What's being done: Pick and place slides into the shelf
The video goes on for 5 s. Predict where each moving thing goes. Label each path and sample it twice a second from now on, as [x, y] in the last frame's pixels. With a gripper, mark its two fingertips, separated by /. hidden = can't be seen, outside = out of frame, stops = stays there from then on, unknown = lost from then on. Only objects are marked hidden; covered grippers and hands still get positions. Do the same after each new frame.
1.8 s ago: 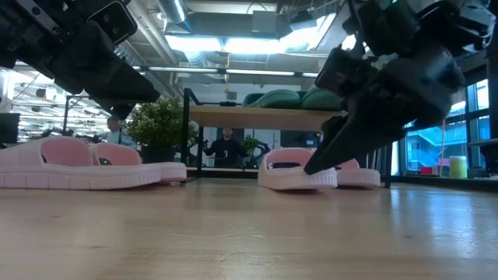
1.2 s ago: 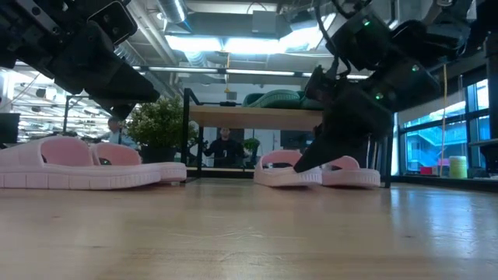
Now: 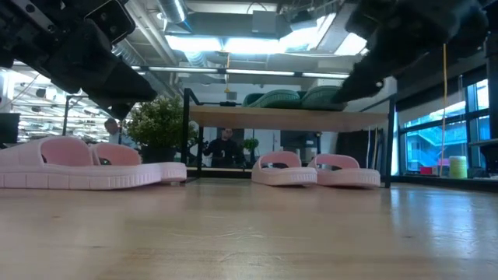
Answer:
robot's left gripper: [155, 94]/[150, 88] [165, 96]/[162, 92] [170, 97]/[168, 93] [170, 97]/[168, 93] [170, 97]/[168, 93] [170, 97]/[168, 93] [170, 96]/[168, 92] [163, 74]/[161, 72] [137, 88]/[139, 87] [144, 101]/[147, 101] [144, 101]/[147, 102]
robot's right gripper: [341, 89]/[331, 102] [359, 114]/[346, 122] [353, 107]/[341, 115] [347, 99]/[333, 106] [343, 94]/[329, 101] stops

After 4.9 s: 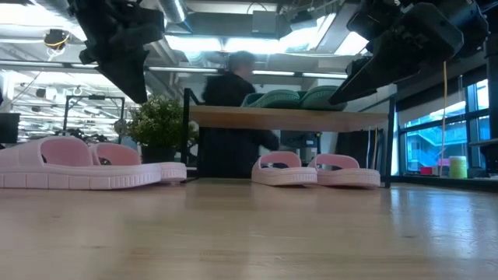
pink slide sandal: [128, 164] [128, 164] [128, 164] [128, 164] [128, 164] [128, 164] [124, 163] [119, 140] [113, 104] [107, 67] [186, 88]
robot's left gripper: [144, 101]/[147, 102] [134, 105]/[144, 105] [136, 108]/[149, 109] [121, 131]/[133, 140] [109, 144]/[119, 158] [110, 144]/[119, 158] [103, 144]/[110, 156] [103, 151]/[103, 151] [108, 110]/[108, 110] [109, 80]/[109, 80] [201, 87]/[201, 87]

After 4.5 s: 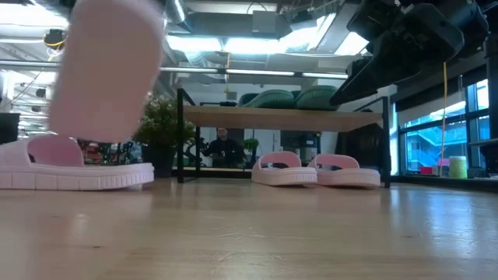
pink slide sandal: [283, 170] [283, 170] [283, 170] [283, 170] [288, 170] [300, 170] stops
pink slide sandal: [107, 67] [186, 88] [229, 141] [245, 164] [250, 163] [258, 161] [258, 166] [256, 168] stops
robot's left gripper: [109, 80]/[109, 80] [201, 87]/[201, 87] [230, 148]/[230, 148] [244, 148]/[244, 148] [247, 148]/[247, 148] [254, 147]/[255, 148] [253, 150]/[254, 152] [250, 141]/[253, 151] [257, 129]/[257, 128] [295, 114]/[295, 108] [279, 182]/[281, 187]
robot's right gripper: [343, 95]/[330, 103] [343, 94]/[331, 104] [345, 98]/[333, 107] [348, 101]/[335, 109] [348, 101]/[335, 110] [348, 101]/[336, 110] [348, 101]/[336, 110] [348, 102]/[336, 110] [348, 102]/[337, 111] [349, 102]/[337, 111] [350, 122]/[338, 128]

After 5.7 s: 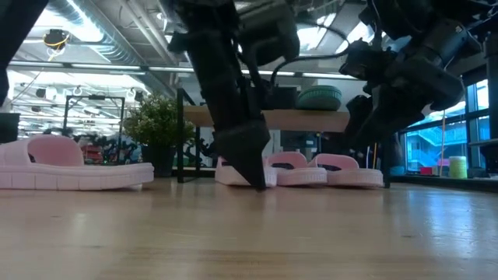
robot's left gripper: [261, 180]/[264, 189] [256, 187]/[259, 195] [256, 150]/[255, 147] [213, 77]/[214, 71] [164, 89]/[168, 88] [133, 97]/[138, 96] stops
robot's right gripper: [352, 148]/[340, 150] [351, 147]/[338, 148] [348, 141]/[336, 144] [351, 144]/[339, 147] [347, 140]/[335, 143] [337, 98]/[326, 108] [351, 36]/[360, 39] [361, 74]/[376, 75] [359, 101]/[376, 106] [361, 106]/[378, 110] [356, 106]/[372, 111]

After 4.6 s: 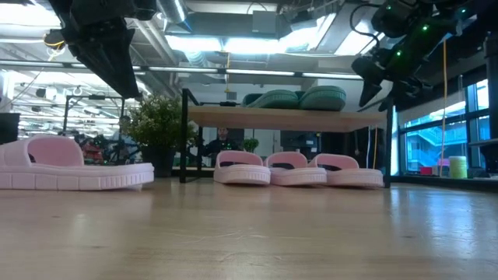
wooden shelf with black frame: [286, 131] [288, 131] [289, 127] [290, 124] [292, 121] [292, 121] [293, 120] [294, 119] [294, 118] [294, 119] [289, 122]
green slide sandal: [271, 100] [272, 100] [278, 96] [283, 92] [289, 89] [290, 89] [292, 88] [295, 87] [297, 86] [296, 87] [286, 89]
green slide sandal: [321, 99] [322, 99] [333, 97] [344, 95] [353, 93] [354, 93] [356, 93] [359, 93] [361, 93] [360, 93] [347, 93]
robot's left gripper: [133, 96]/[138, 96] [133, 96]/[138, 96] [133, 96]/[138, 96] [133, 96]/[138, 96] [133, 96]/[138, 96] [179, 71]/[186, 62] [211, 100]/[221, 97] [214, 102]/[223, 92] [205, 106]/[213, 95] [238, 75]/[248, 64] [219, 89]/[229, 85]
robot's right gripper: [360, 106]/[378, 110] [356, 106]/[372, 111] [360, 109]/[373, 113] [364, 118]/[368, 119] [364, 119]/[367, 120] [362, 119]/[368, 120] stops

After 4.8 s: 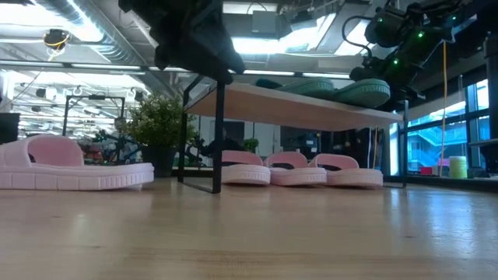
pink slide sandal: [295, 170] [295, 170] [293, 170] [291, 170] [286, 170] stops
pink slide sandal: [345, 171] [345, 171] [341, 171] [337, 171] [333, 171] stops
wooden shelf with black frame: [294, 120] [282, 124] [271, 126] [260, 127] [255, 126] stops
green slide sandal: [295, 88] [272, 91] [258, 92] [245, 94] stops
green slide sandal: [358, 93] [331, 93] [314, 93] [298, 94] [294, 94] [299, 91] stops
robot's left gripper: [233, 79]/[243, 70] [201, 100]/[210, 101] [187, 111]/[195, 116] [177, 114]/[185, 120] [172, 114]/[179, 121] [169, 114]/[176, 120] [169, 114]/[176, 120] [169, 114]/[176, 120] [169, 114]/[176, 120] [167, 115]/[174, 121] [137, 72]/[144, 69]
robot's right gripper: [363, 119]/[369, 121] [356, 117]/[362, 119] [349, 112]/[354, 115] [334, 117]/[340, 120] [328, 112]/[334, 117] [334, 109]/[340, 113] [336, 110]/[342, 114] [330, 106]/[344, 114] [330, 100]/[345, 110] [341, 75]/[354, 85] [354, 76]/[363, 83]

